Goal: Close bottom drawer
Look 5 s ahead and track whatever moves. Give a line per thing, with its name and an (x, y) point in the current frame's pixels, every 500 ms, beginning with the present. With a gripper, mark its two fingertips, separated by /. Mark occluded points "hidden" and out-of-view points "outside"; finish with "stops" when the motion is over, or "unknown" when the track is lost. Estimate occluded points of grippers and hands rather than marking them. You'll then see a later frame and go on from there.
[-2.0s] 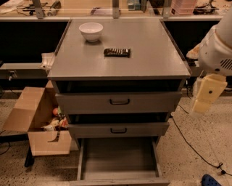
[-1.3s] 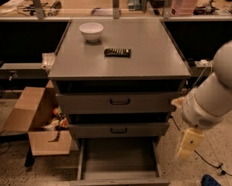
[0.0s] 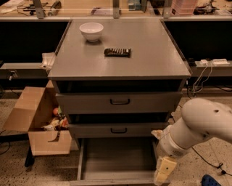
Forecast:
robot gripper with yellow fingers: (152, 132)/(157, 184) (138, 144)/(144, 185) (131, 153)/(137, 185) (127, 157)/(134, 185) (124, 162)/(130, 185) (124, 167)/(131, 185) (125, 173)/(133, 185) (129, 178)/(136, 185) (133, 183)/(138, 185) (138, 185)/(141, 185) (143, 185)/(145, 185)

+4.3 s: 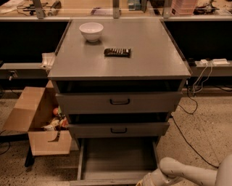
grey drawer with black handle: (119, 163) (119, 163) (119, 163) (119, 163) (119, 163) (119, 163) (119, 163) (119, 159) (119, 157) (119, 156) (119, 154)
robot gripper with yellow fingers: (136, 185)/(140, 185) (142, 185)/(144, 185) (145, 185)/(146, 185) (140, 185)/(141, 185) (138, 185)/(139, 185) (138, 185)/(139, 185) (138, 185)/(139, 185) (137, 179)/(142, 185) (136, 177)/(142, 185) (135, 177)/(139, 184) (135, 177)/(136, 179)

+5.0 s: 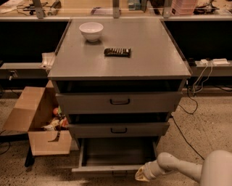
grey drawer with black handle: (119, 154) (119, 153) (119, 153) (119, 151) (119, 146) stops
robot gripper with yellow fingers: (135, 177)/(136, 179) (135, 175)/(137, 177) (136, 174)/(137, 177) (136, 171)/(138, 179) (136, 161)/(144, 185) (136, 161)/(142, 183) (136, 162)/(137, 172) (137, 162)/(138, 164) stops

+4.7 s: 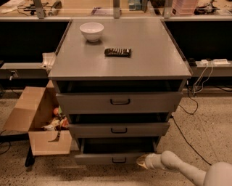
robot gripper with yellow fingers: (137, 161)/(137, 163) (135, 161)/(136, 163) (133, 162)/(134, 165) (132, 163)/(133, 165) (134, 161)/(134, 163) (134, 160)/(135, 162) (134, 159)/(134, 161) (133, 159)/(133, 161) (132, 158)/(133, 160) (131, 157)/(132, 159) (130, 156)/(131, 159)

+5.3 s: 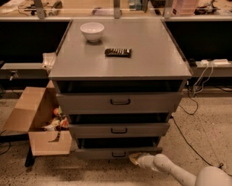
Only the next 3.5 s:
robot gripper with yellow fingers: (129, 156)/(130, 158) (129, 155)/(130, 157) (129, 155)/(130, 157) (128, 154)/(129, 156) (126, 153)/(127, 155) stops

